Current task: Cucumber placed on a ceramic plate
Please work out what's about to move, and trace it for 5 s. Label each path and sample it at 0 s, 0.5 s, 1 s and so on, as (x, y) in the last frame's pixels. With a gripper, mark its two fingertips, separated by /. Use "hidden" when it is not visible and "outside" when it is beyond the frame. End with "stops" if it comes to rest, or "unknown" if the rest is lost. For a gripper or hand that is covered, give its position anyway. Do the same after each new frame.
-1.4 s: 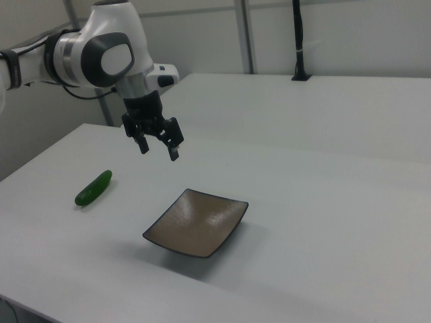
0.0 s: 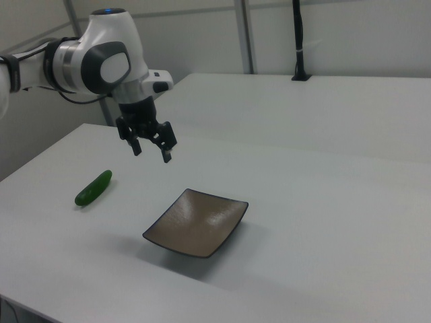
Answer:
green cucumber: (94, 188) (94, 188) (94, 188) (94, 188) (94, 188) (97, 185) (105, 177) (121, 167) (149, 165) (170, 190) (191, 215)
gripper: (168, 162)/(141, 156) (128, 147)/(104, 137) (107, 166)/(86, 156) (101, 186)/(82, 179) (103, 191)/(86, 185) (99, 191)/(92, 188) (106, 180)/(98, 179) (127, 171)/(115, 172) (166, 163)/(152, 165) (190, 196)/(176, 196) (198, 212)/(179, 213)

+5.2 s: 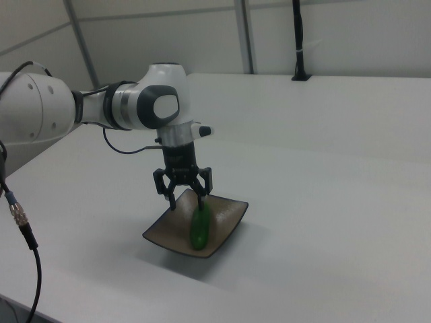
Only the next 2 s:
gripper: (201, 210)/(175, 210) (195, 184)/(165, 182) (173, 159)/(144, 152) (177, 146)/(150, 139) (181, 148)/(151, 143)

